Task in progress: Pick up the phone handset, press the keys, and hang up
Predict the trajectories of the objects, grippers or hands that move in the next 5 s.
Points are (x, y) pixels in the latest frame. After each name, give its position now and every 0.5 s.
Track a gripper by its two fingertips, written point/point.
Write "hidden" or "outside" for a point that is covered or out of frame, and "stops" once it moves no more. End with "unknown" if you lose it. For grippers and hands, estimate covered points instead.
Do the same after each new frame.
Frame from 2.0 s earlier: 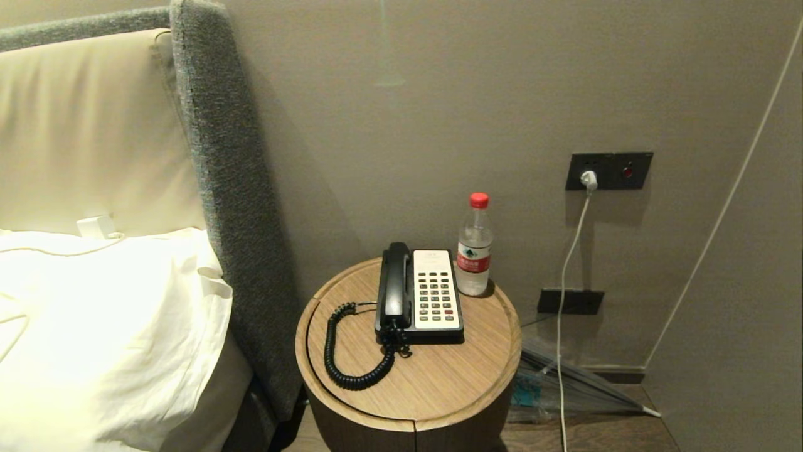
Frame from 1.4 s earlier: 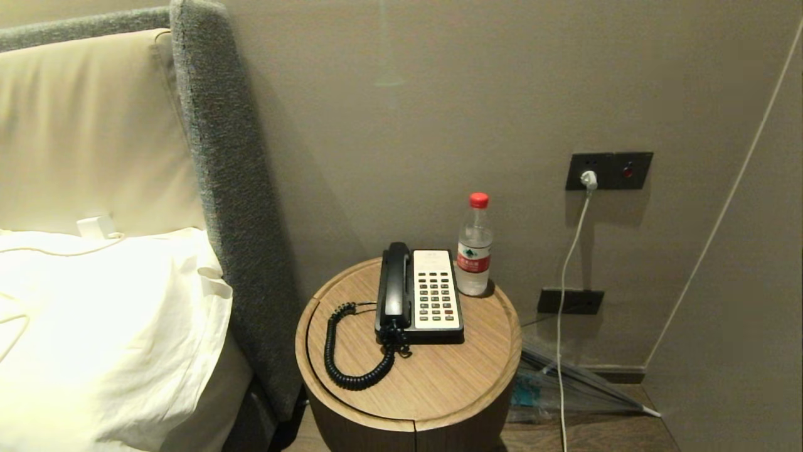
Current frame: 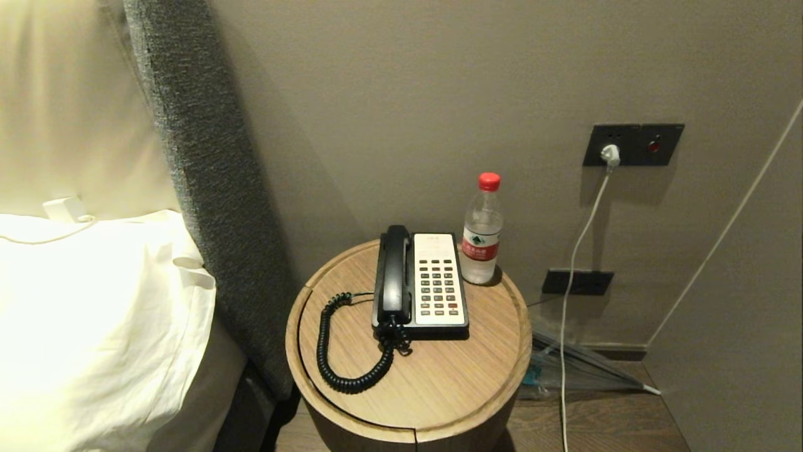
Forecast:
black phone handset: (394, 275) (393, 267) (393, 260) stops
telephone base with white keypad: (422, 286) (423, 278) (424, 271) stops
water bottle with red cap: (482, 234) (491, 219) (504, 205) (516, 194) stops
robot's left gripper: outside outside outside outside outside outside outside (35, 290)/(37, 290) (178, 201)/(180, 201) (269, 195)/(271, 195) (304, 188)/(336, 185)

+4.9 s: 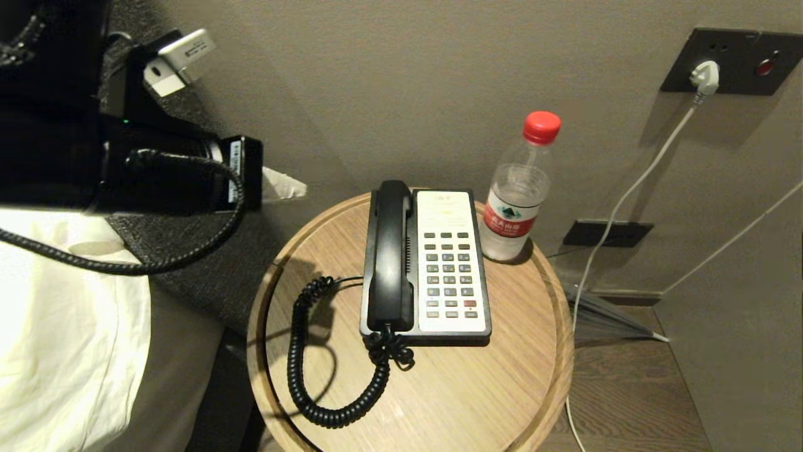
robot's left gripper: (287, 194)/(307, 192) (320, 197)/(374, 195) (335, 211)/(403, 217) (336, 225)/(409, 237) (356, 232)/(432, 242) (349, 238)/(425, 249) (353, 239)/(430, 245) (363, 244)/(419, 248) (375, 245)/(405, 247) stops

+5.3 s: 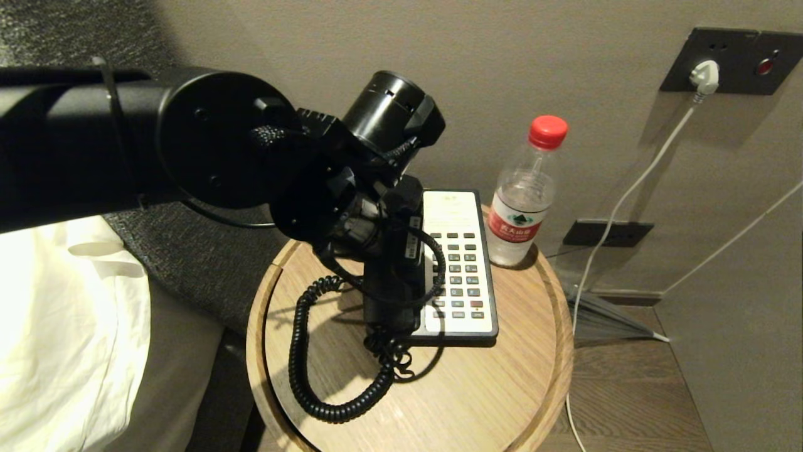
robot's left gripper: (371, 249)/(404, 252) (364, 251)/(424, 257) (360, 248)/(433, 255) (353, 248)/(430, 257) (350, 248)/(429, 258) (351, 248)/(431, 258) (354, 250)/(433, 261) (368, 253)/(421, 260) (379, 254)/(409, 259) (378, 251)/(409, 256) (370, 240)/(402, 244)

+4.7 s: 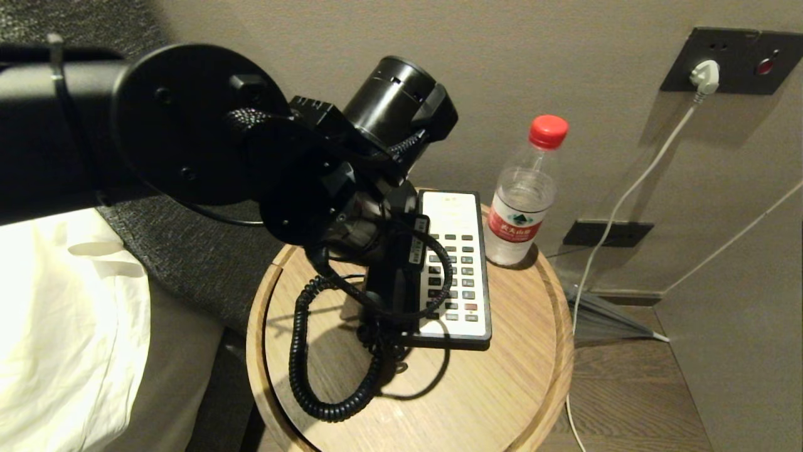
black phone handset: (391, 256) (382, 254) (370, 247) (305, 249) (240, 250) (168, 258) (91, 270) (50, 253) (20, 245) (9, 246) (1, 242)
robot's left gripper: (376, 248)/(407, 252) (368, 237)/(400, 240) (357, 224)/(391, 226) (333, 206)/(368, 205) (268, 203)/(303, 191) (171, 248)/(200, 222) (95, 285)/(109, 249) (50, 281)/(50, 243) outside outside outside

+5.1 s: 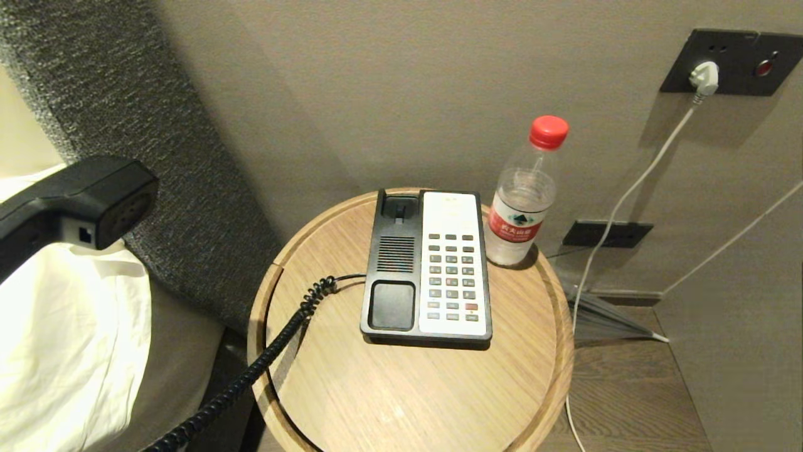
black phone handset: (2, 249) (9, 257) (13, 265) (15, 273) (17, 281) (24, 291) (35, 303) (42, 309) (45, 313) (52, 317) (58, 320)
robot's left gripper: outside outside outside outside outside outside (10, 367)/outside (19, 373)/outside (26, 376)/(5, 351) (38, 376)/(19, 353) (45, 379)/(28, 356)
robot's right gripper: outside outside outside outside outside outside outside outside outside (700, 207)/(700, 208) (577, 182)/(578, 183)

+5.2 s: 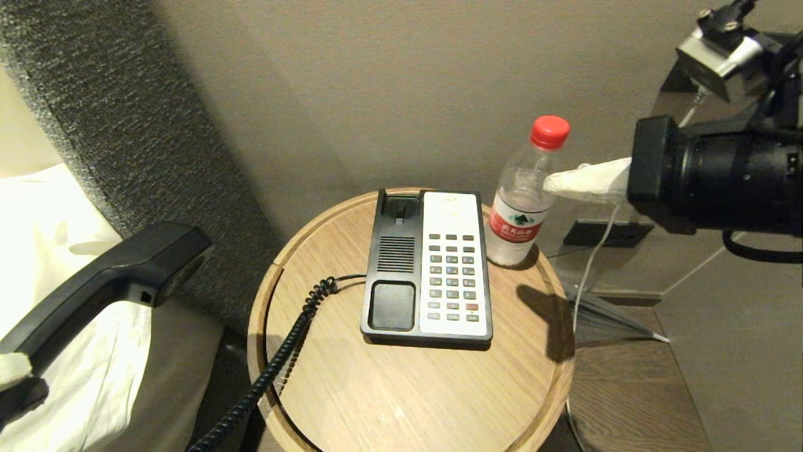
black phone handset: (58, 320) (59, 323) (59, 326) (59, 328) (59, 329) (59, 331) (58, 333) (57, 336) (55, 337) stops
robot's left gripper: (45, 379)/(27, 357) (46, 383)/(29, 361) (46, 386)/(30, 365) (46, 387)/(29, 366) (45, 388)/(28, 367) (47, 390)/(29, 370) (47, 393)/(30, 373) (46, 395)/(29, 375) (45, 398)/(27, 379) (40, 400)/(21, 381) (43, 403)/(25, 385)
robot's right gripper: (550, 188)/(552, 188) (492, 227)/(494, 228) (473, 253)/(474, 253) (454, 256)/(455, 256) (454, 262)/(455, 262) (455, 265)/(456, 265) (453, 266)/(455, 265) (453, 264)/(455, 264) (454, 270)/(455, 270) (454, 272)/(455, 272) (460, 263)/(461, 263)

